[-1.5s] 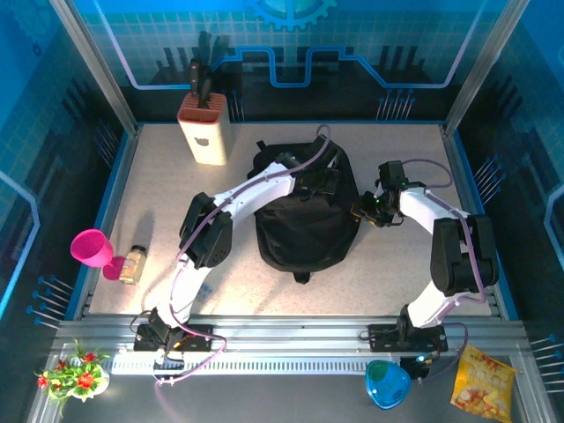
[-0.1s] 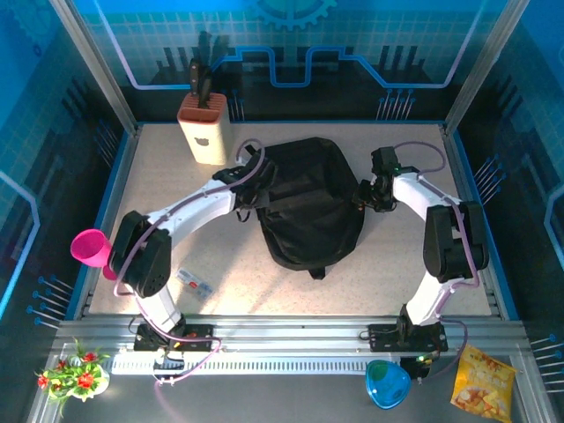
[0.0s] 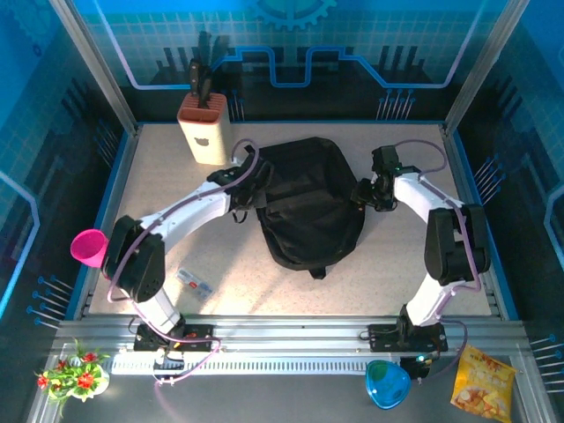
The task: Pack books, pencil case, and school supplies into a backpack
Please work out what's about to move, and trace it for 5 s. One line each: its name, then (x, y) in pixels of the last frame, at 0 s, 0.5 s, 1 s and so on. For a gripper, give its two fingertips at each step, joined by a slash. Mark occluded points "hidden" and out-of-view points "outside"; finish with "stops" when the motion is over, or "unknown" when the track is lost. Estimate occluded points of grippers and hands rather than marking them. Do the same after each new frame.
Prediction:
small clear plastic stationery case: (194, 282) (194, 282) (194, 282) (194, 282) (215, 251) (235, 226) (246, 217) (294, 208) (337, 217) (350, 211) (333, 199)
left gripper: (265, 192)/(263, 198) (232, 227)/(224, 238) (200, 262)/(186, 278) (192, 271)/(182, 283) (213, 243)/(206, 251) (234, 216)/(227, 225) (246, 207)/(238, 216) (276, 186)/(274, 195) (300, 184)/(300, 195) (310, 203)/(308, 210) (303, 203)/(302, 207)
right gripper: (353, 203)/(355, 199) (337, 206)/(339, 200) (321, 208)/(322, 200) (318, 209)/(318, 201) (289, 222)/(288, 211) (265, 230)/(263, 217) (258, 229)/(256, 217) (297, 223)/(296, 212) (335, 228)/(338, 218) (346, 220)/(350, 210) (331, 209)/(334, 199)

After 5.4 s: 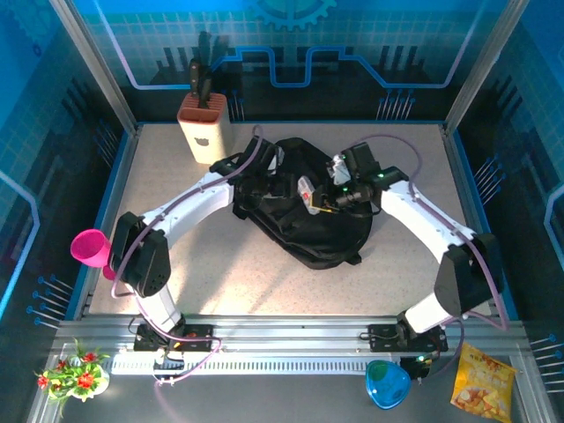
small clear plastic stationery case: (308, 195) (314, 209) (321, 213) (319, 210) (315, 206) (312, 202) hidden hidden hidden hidden hidden
left gripper: (291, 191)/(291, 196) (289, 192)/(288, 203) (305, 194)/(303, 203) (305, 196)/(303, 201) (289, 197)/(288, 202) (273, 198)/(272, 203) (260, 201)/(260, 206) (246, 204)/(248, 210) (230, 206)/(232, 210) stops
right gripper: (309, 207)/(311, 197) (312, 218)/(316, 209) (318, 222)/(322, 214) (318, 219)/(321, 210) (317, 213)/(320, 204) (316, 208)/(319, 197) (311, 206)/(312, 196) (307, 204)/(306, 194) (276, 223)/(269, 216) stops

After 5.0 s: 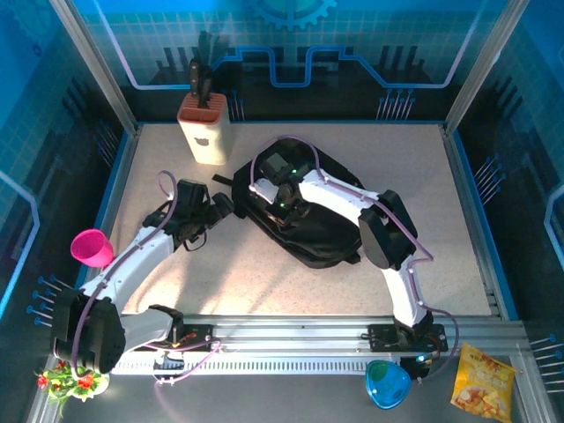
black backpack: (304, 202) (304, 202) (304, 203) (304, 204) (304, 204) (306, 204) (311, 197) (316, 188) (319, 182) stops
left gripper: (229, 207)/(231, 211) (241, 202)/(245, 207) (254, 197)/(259, 204) (266, 192)/(273, 201) (272, 195)/(279, 201) (274, 203)/(278, 207) (270, 191)/(273, 196) (265, 175)/(267, 180) (219, 189)/(237, 186) (156, 221)/(201, 207) (161, 213)/(210, 207)
right gripper: (272, 221)/(269, 218) (275, 217)/(272, 212) (278, 212)/(275, 206) (281, 208)/(278, 200) (283, 208)/(280, 201) (310, 196)/(309, 191) (332, 183)/(332, 177) (351, 171)/(352, 164) (372, 182)/(392, 186) (381, 211)/(429, 225) (369, 211)/(417, 215)

